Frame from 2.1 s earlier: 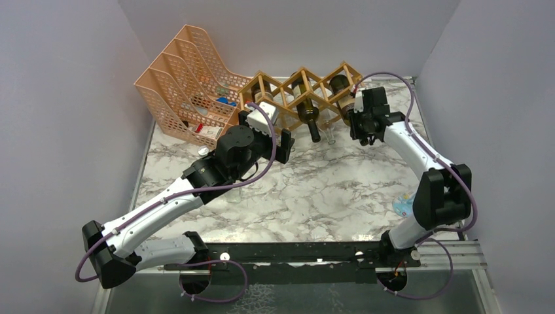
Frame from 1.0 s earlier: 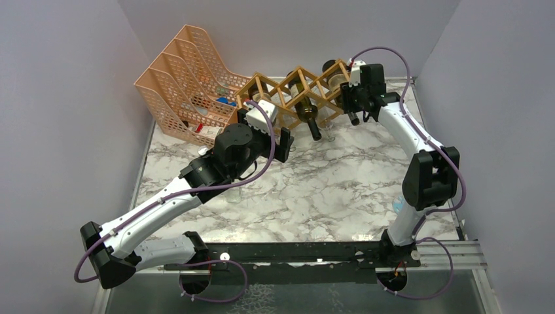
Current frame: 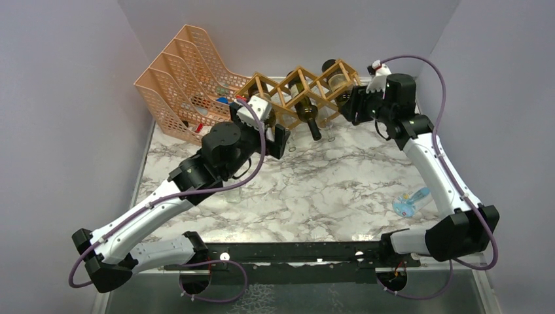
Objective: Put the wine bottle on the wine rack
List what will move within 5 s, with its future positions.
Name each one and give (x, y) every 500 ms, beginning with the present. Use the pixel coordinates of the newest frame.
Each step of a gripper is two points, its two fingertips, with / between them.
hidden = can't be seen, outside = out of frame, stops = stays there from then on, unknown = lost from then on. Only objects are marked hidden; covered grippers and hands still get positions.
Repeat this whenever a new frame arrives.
slim clear glass bottle: (231, 184) (231, 184) (231, 184) (231, 184) (242, 183) (267, 175) (289, 169) (294, 168) (296, 166) (301, 163) (312, 158)
robot's left gripper: (261, 117)/(289, 131) (232, 92)/(266, 105) (194, 88)/(233, 98) (194, 90)/(232, 99) (193, 92)/(231, 101) (214, 108)/(248, 119) (262, 161)/(281, 182) (279, 163)/(295, 186) (293, 168)/(300, 184) (295, 156)/(301, 173) (308, 141)/(307, 156)
robot's right gripper: (338, 110)/(350, 108) (280, 151)/(289, 142) (229, 169)/(236, 157) (217, 176)/(223, 163) (221, 172)/(224, 166) (266, 158)/(271, 152) (295, 152)/(302, 147) (300, 153)/(307, 149) (303, 155)/(310, 151) (312, 157)/(329, 147) (323, 166)/(340, 154)

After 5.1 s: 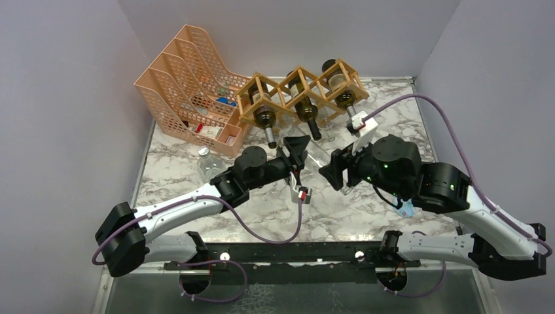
slim clear glass bottle: (315, 157) (310, 149) (310, 149) (309, 147) (311, 132) (319, 96) (322, 75) (322, 76) (322, 77) stops
robot's left gripper: (311, 138)/(308, 152) (316, 136)/(310, 148) (315, 138)/(308, 149) (315, 137)/(308, 149) (313, 125)/(310, 145) (293, 121)/(302, 148) (254, 108)/(284, 125) (249, 115)/(279, 131) (254, 119)/(282, 137) stops
robot's right gripper: (321, 169)/(338, 157) (317, 176)/(335, 164) (311, 177)/(330, 165) (314, 173)/(328, 165) (318, 162)/(334, 154) (321, 126)/(338, 121) (323, 92)/(338, 90) (320, 91)/(334, 89) (320, 92)/(333, 90) (318, 94)/(336, 92) (320, 91)/(339, 88)

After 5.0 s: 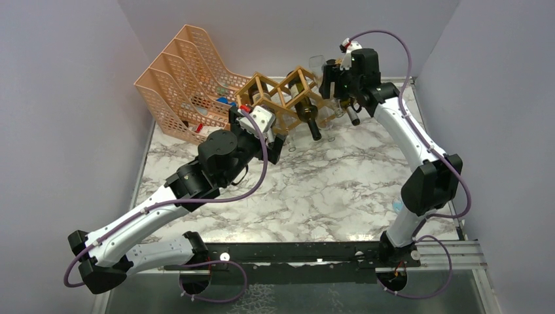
wide clear bottle with silver cap: hidden hidden hidden (213, 173) (213, 173) (213, 173) (214, 173) (223, 176) (244, 185) (255, 190) (259, 192)
robot's left gripper: (257, 117)/(285, 134) (256, 115)/(284, 133) (255, 115)/(284, 133) (247, 104)/(278, 121) (219, 90)/(255, 105) (202, 90)/(240, 102) (199, 90)/(237, 101) (197, 91)/(236, 101) (233, 102)/(266, 114) (226, 150)/(252, 155) (235, 177)/(258, 178)
robot's right gripper: (320, 90)/(339, 88) (321, 89)/(341, 86) (318, 93)/(336, 90) (311, 96)/(329, 91) (247, 153)/(260, 139) (201, 170)/(214, 154) (200, 159)/(205, 153) (227, 168)/(232, 161) (268, 195)/(273, 189) (286, 209)/(290, 203) (293, 218)/(297, 213)

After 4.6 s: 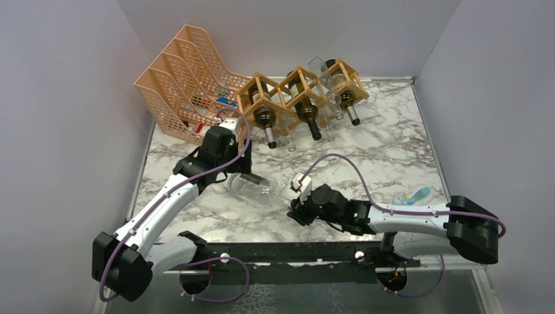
wide clear bottle with silver cap: (257, 191) (259, 193) (258, 192) (256, 192) (256, 192) (256, 192) (256, 193) (259, 191) (263, 178) (265, 135) (270, 87)
robot's left gripper: (226, 159)/(251, 162) (236, 178)/(259, 178) (236, 176)/(258, 176) (233, 173)/(255, 174) (234, 174)/(256, 175) (235, 174)/(256, 175) (236, 174)/(255, 175) (233, 174)/(253, 174) (216, 151)/(241, 147) (199, 142)/(226, 133) (208, 152)/(235, 148)
robot's right gripper: (288, 211)/(293, 205) (294, 218)/(297, 214) (287, 220)/(295, 209) (285, 218)/(295, 205) (281, 209)/(295, 193) (270, 210)/(280, 196) (274, 209)/(278, 203) (277, 210)/(281, 204) (287, 207)/(292, 200) (282, 173)/(289, 168) (280, 112)/(289, 110)

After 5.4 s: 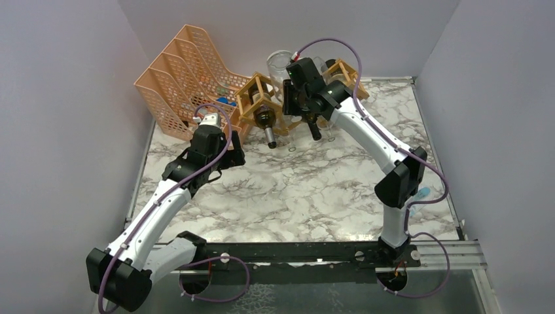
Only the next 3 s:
robot's left gripper: (217, 158)/(243, 154) (218, 155)/(244, 155) (220, 156)/(246, 156) (220, 156)/(246, 156) (216, 147)/(243, 149) (197, 123)/(228, 126) (168, 119)/(203, 122)
robot's right gripper: (284, 110)/(292, 109) (281, 113)/(289, 113) (281, 112)/(290, 112) (277, 104)/(293, 104) (298, 112)/(318, 111) (353, 137)/(377, 139) (389, 134)/(414, 139)

